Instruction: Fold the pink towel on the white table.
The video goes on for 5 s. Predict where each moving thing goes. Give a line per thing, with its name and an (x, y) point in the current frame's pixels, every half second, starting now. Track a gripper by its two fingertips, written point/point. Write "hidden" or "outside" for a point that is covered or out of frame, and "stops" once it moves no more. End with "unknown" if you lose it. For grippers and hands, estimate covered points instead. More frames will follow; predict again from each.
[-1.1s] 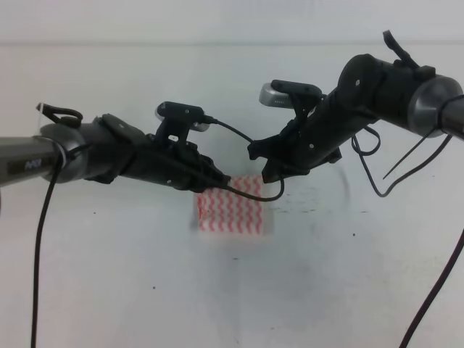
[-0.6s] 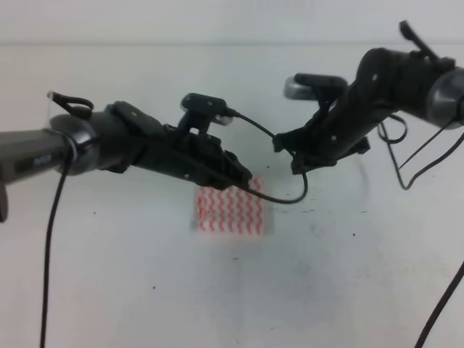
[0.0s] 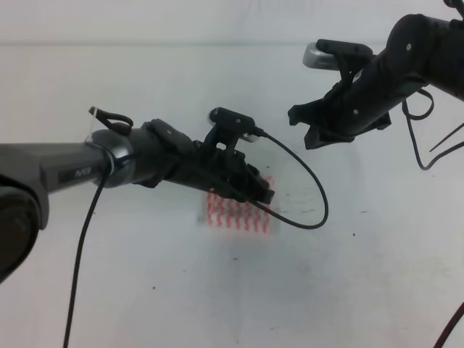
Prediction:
pink zigzag towel: (240, 204) (241, 204) (242, 202) (241, 200) (241, 197) (242, 196) (244, 194) stops
robot's left gripper: (265, 186)/(266, 186) (254, 194)/(254, 194) (234, 202)/(234, 202) (223, 197)/(223, 197) (224, 202)/(224, 203) (251, 204)/(251, 204) (258, 215)/(259, 216) (266, 193)/(266, 193) (236, 133)/(236, 133) (135, 131)/(135, 131) (38, 205)/(39, 205)
robot's right gripper: (308, 145)/(308, 145) (308, 145)/(308, 145) (307, 145)/(307, 145) (306, 147)/(306, 147) (306, 147)/(306, 147) (306, 147)/(306, 147) (306, 147)/(306, 147) (306, 145)/(306, 145) (326, 109)/(326, 109) (396, 108)/(396, 108) outside

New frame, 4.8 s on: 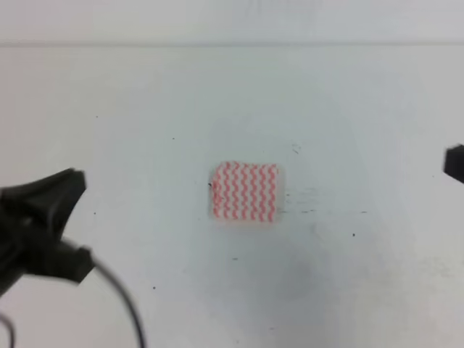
robot's left gripper: (73, 174)/(74, 174) (11, 246)/(12, 246) (6, 277)/(7, 277) (4, 278)/(5, 278) (5, 277)/(5, 277) (5, 277)/(5, 277) (7, 278)/(8, 279) (8, 279)/(8, 279) (8, 280)/(9, 280) (6, 279)/(7, 279) outside
robot's right gripper: (457, 151)/(457, 151) outside outside outside outside outside outside outside outside stops

